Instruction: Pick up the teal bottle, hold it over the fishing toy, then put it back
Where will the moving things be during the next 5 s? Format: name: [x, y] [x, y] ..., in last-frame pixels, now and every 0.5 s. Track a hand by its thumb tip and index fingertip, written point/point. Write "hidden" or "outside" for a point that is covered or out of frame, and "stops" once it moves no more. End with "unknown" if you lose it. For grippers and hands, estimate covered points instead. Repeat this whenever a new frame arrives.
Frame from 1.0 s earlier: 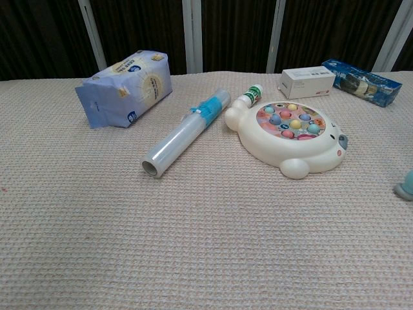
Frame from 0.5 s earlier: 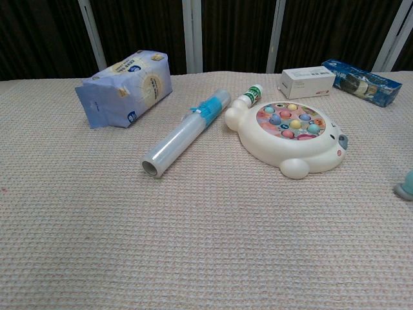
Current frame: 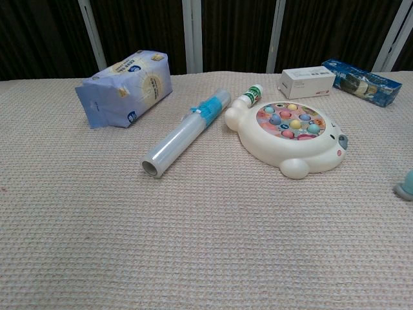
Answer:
teal toy hammer: [407, 187] [407, 187] [407, 186] [406, 186] [406, 187] [406, 187] [406, 187] [406, 176] [398, 135] [367, 93] [338, 95]
five-fingered robot hand: outside outside outside outside outside outside outside outside outside [376, 96]/[369, 105] [345, 97]/[345, 105]

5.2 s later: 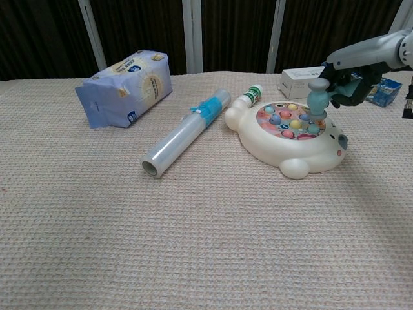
teal toy hammer: [327, 96] [323, 111] [329, 108] [331, 107] [364, 102] [390, 143] [397, 158] [401, 167] [399, 160] stops
five-fingered robot hand: [333, 98]/[336, 105] [329, 110]/[334, 117] [336, 108]/[341, 116] [338, 107]/[342, 114] [374, 104]/[375, 113] [405, 147]/[404, 155] [410, 159]/[402, 160] [412, 164]/[395, 156] [412, 155]/[387, 140] [412, 152]/[384, 136] [412, 145]/[380, 119]

